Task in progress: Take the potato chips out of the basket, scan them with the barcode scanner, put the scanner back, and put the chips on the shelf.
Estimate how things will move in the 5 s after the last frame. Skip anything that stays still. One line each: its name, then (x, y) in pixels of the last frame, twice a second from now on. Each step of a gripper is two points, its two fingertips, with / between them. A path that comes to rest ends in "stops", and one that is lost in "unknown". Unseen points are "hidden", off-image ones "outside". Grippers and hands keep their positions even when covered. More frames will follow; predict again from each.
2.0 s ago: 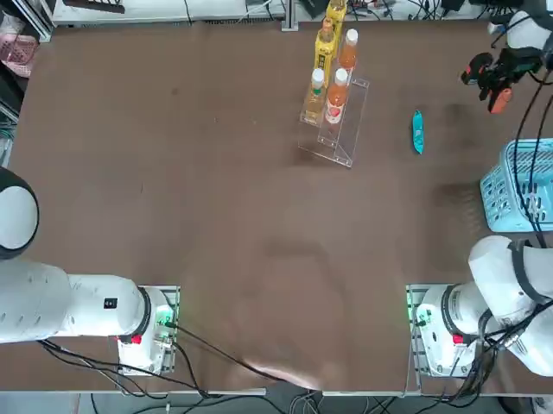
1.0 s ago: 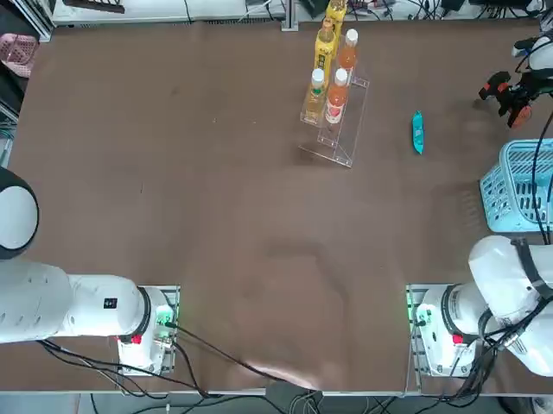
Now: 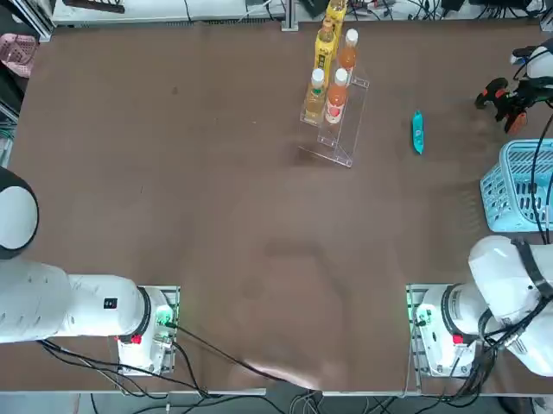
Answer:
black and red barcode scanner: (503, 104) (503, 106) (502, 108) (499, 111) (497, 116) stops
right gripper: (498, 119)/(508, 116) (497, 121)/(508, 118) (496, 123)/(507, 120) (494, 124)/(509, 121) (492, 124)/(513, 120) (492, 116)/(514, 113) (492, 93)/(516, 90) (487, 73)/(511, 71) (462, 66)/(486, 63) (442, 66)/(467, 64) (419, 76)/(444, 77)

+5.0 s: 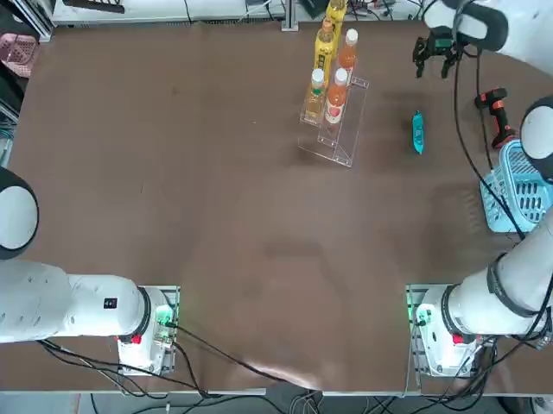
right gripper: (419, 76)/(444, 77) (405, 95)/(428, 96) (405, 109)/(428, 111) (405, 118)/(428, 120) (405, 123)/(428, 125) (405, 126)/(428, 128) (406, 129)/(428, 131) (408, 130)/(428, 132) (409, 132)/(427, 133) stops

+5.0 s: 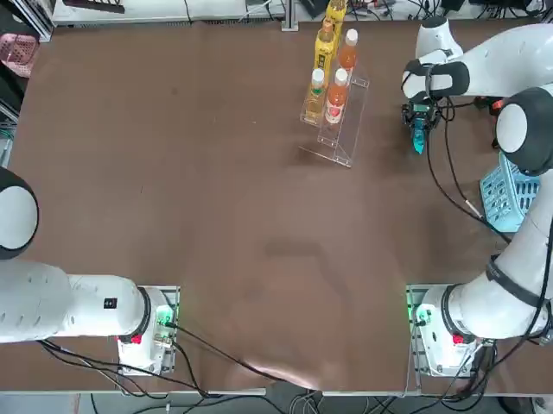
teal potato chips packet: (419, 132) (412, 123) (406, 113) (393, 108) (372, 106) (364, 110) (360, 113) (358, 115) (356, 117) (353, 122) (353, 122)
right gripper: (412, 135)/(425, 135) (405, 125)/(419, 126) (398, 116)/(412, 117) (385, 110)/(398, 112) (365, 107)/(378, 111) (356, 111)/(369, 116) (353, 114)/(365, 118) (350, 116)/(363, 120) (349, 117)/(362, 122) (346, 115)/(366, 122) (348, 108)/(369, 117)

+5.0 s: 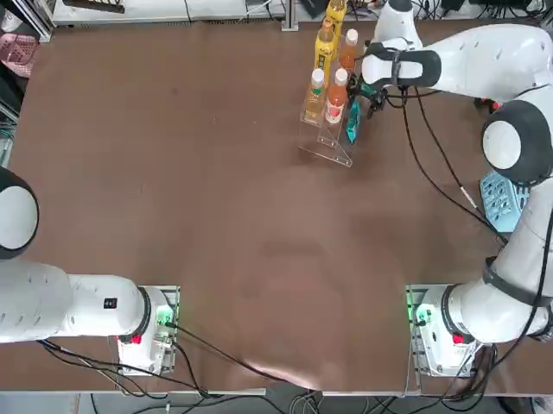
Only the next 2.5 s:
right gripper: (348, 108)/(369, 117) (365, 79)/(387, 89) (404, 59)/(427, 66) (449, 30)/(476, 34) outside outside

